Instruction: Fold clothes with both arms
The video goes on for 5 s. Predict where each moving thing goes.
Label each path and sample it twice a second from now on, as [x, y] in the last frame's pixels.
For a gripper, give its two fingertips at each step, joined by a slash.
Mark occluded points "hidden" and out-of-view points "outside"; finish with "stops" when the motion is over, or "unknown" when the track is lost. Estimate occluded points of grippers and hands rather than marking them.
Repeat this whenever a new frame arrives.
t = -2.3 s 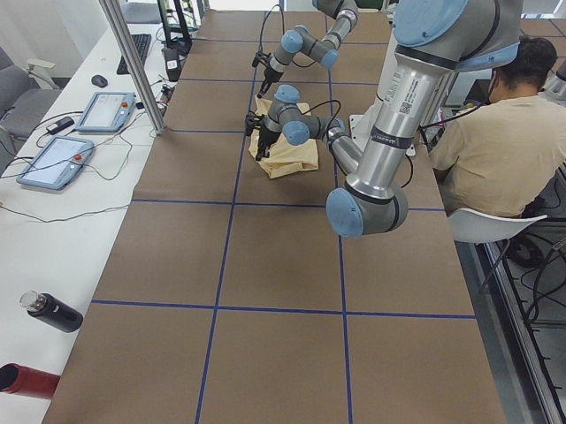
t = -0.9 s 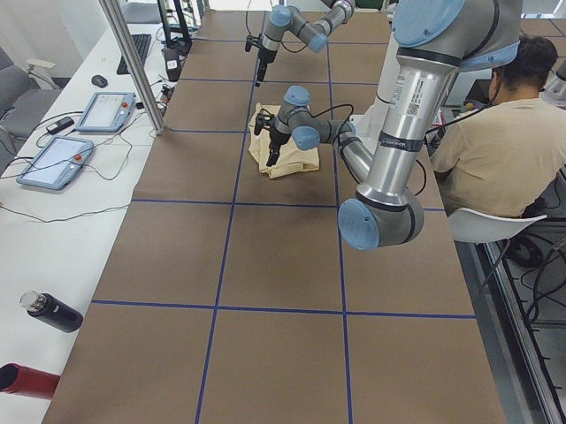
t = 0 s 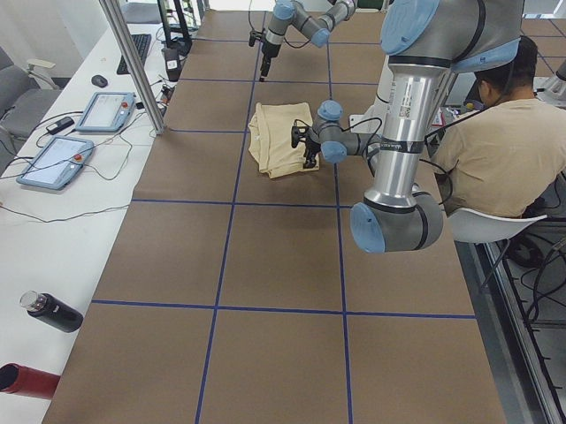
pale yellow shirt: [284, 140] [284, 140] [284, 140] [283, 140] [275, 144] [259, 152] [244, 160] [238, 162] stops
robot's left gripper: [306, 168]/[305, 156] [309, 167]/[308, 158] [309, 168]/[309, 160] [310, 167]/[310, 167] [291, 174]/[291, 174] [240, 178]/[240, 178] [194, 169]/[194, 169] [184, 174]/[189, 168] [190, 178]/[202, 164] stops
robot's right gripper: [261, 82]/[262, 72] [261, 82]/[262, 72] [261, 82]/[262, 72] [261, 82]/[262, 72] [261, 83]/[262, 73] [262, 84]/[263, 74] [262, 84]/[263, 74] [260, 92]/[263, 82] [251, 121]/[259, 111] [256, 133]/[261, 126] [258, 140]/[262, 134]

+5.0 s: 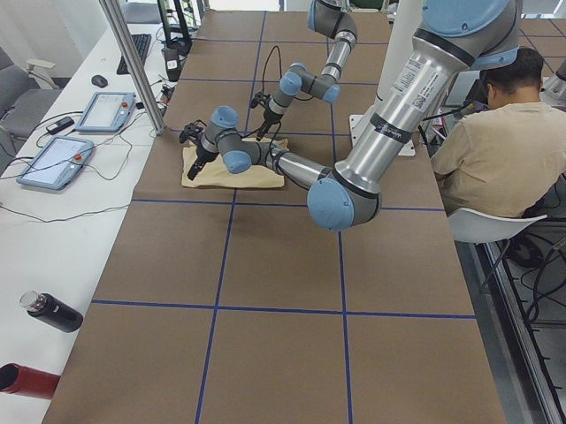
pale yellow shirt: [234, 163] [234, 163] [242, 157] [250, 149] [258, 145] [265, 141] stops
robot's right gripper: [258, 140]/[262, 135] [261, 142]/[264, 137] [263, 138]/[263, 138] [276, 122]/[276, 122] [294, 114]/[295, 114] [293, 114]/[294, 109] [278, 119]/[282, 106] [265, 129]/[269, 114] [266, 129]/[269, 114] [266, 127]/[268, 111] [264, 114]/[265, 97]

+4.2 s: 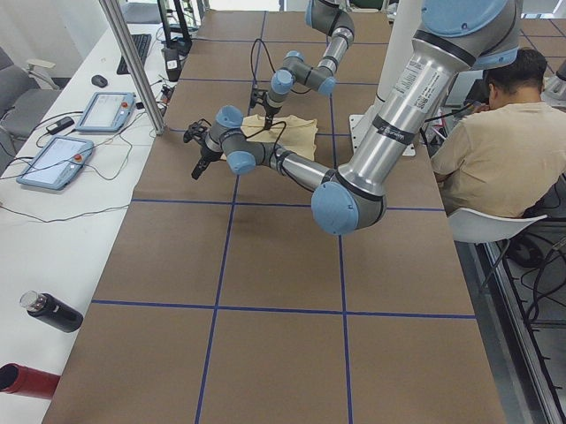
robot's left gripper: [195, 178]/[206, 163] [195, 178]/[207, 163] [195, 178]/[207, 163] [195, 178]/[207, 163] [214, 169]/[224, 152] [267, 163]/[273, 144] [295, 167]/[297, 150] [303, 166]/[304, 154] [307, 166]/[308, 155] stops
robot's right gripper: [266, 128]/[269, 112] [265, 124]/[267, 107] [267, 106]/[267, 89] [271, 98]/[271, 81] [282, 92]/[283, 80] [289, 98]/[289, 88] stops

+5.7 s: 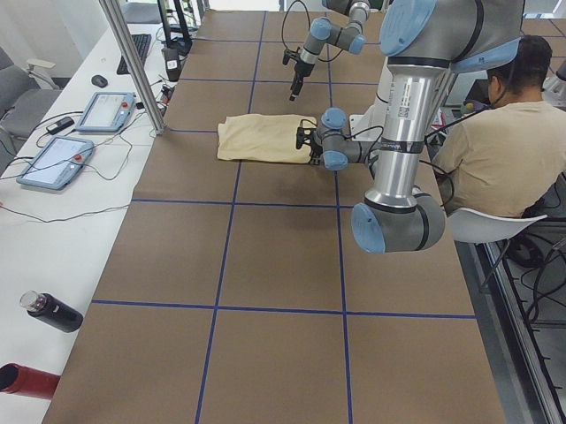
robot's left gripper: [311, 163]/[311, 156] [312, 161]/[312, 159] [313, 158]/[313, 157] [313, 158]/[313, 157] [313, 156]/[313, 156] [312, 157]/[312, 156] [313, 157]/[313, 156] [313, 157]/[313, 156] [313, 156]/[313, 156] [313, 156]/[313, 156] [313, 152]/[313, 151]
robot's right gripper: [291, 101]/[292, 91] [291, 101]/[292, 91] [291, 107]/[293, 98] [293, 119]/[300, 111] [297, 126]/[304, 118] [299, 130]/[305, 121] [300, 130]/[305, 122] [300, 129]/[304, 122] [301, 125]/[303, 123] [302, 123]/[302, 123] [303, 118]/[303, 118]

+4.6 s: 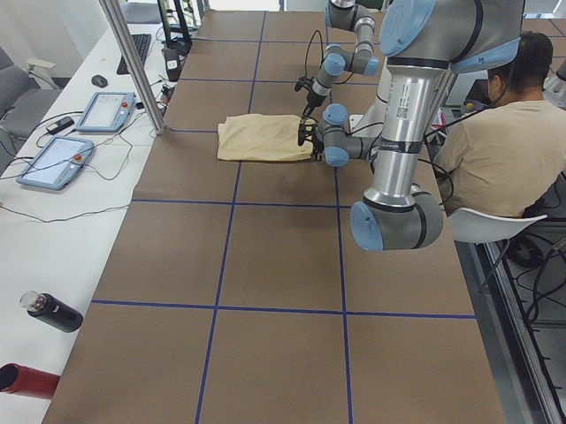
pale yellow shirt: [267, 139] [271, 136] [276, 134] [282, 135] [289, 136] stops
robot's left gripper: [313, 156]/[313, 155] [313, 149]/[313, 148] [327, 127]/[327, 127] [342, 122]/[342, 122] [342, 125]/[342, 125] [342, 126]/[342, 125] [342, 126]/[342, 125] [342, 126]/[342, 125] [342, 124]/[342, 124] [342, 115]/[342, 114] [317, 116]/[317, 115]
robot's right gripper: [302, 123]/[302, 123] [304, 115]/[304, 115] [321, 106]/[321, 105] [325, 106]/[325, 106] [321, 110]/[321, 107] [318, 117]/[320, 108] [318, 121]/[320, 114] [318, 120]/[319, 118] [317, 114]/[317, 114] [319, 100]/[319, 100] [300, 102]/[300, 102]

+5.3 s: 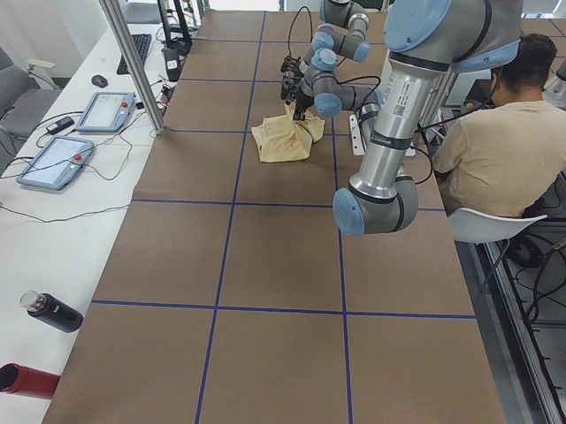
pale yellow shirt: [287, 136] [282, 137] [277, 139] [275, 140] [275, 140] [275, 140] [275, 140] [276, 140] [272, 139] [266, 138] [261, 138]
robot's left gripper: [295, 119]/[295, 119] [262, 135]/[262, 134] [246, 152]/[249, 145] [236, 160]/[244, 144] stops
robot's right gripper: [288, 104]/[288, 104] [271, 113]/[271, 113] [262, 115]/[264, 110] [266, 116]/[272, 103] [288, 127]/[292, 113] [297, 126]/[300, 114] [305, 128]/[307, 117] [304, 128]/[306, 120] [288, 126]/[289, 122] [258, 114]/[258, 114] [239, 108]/[240, 107]

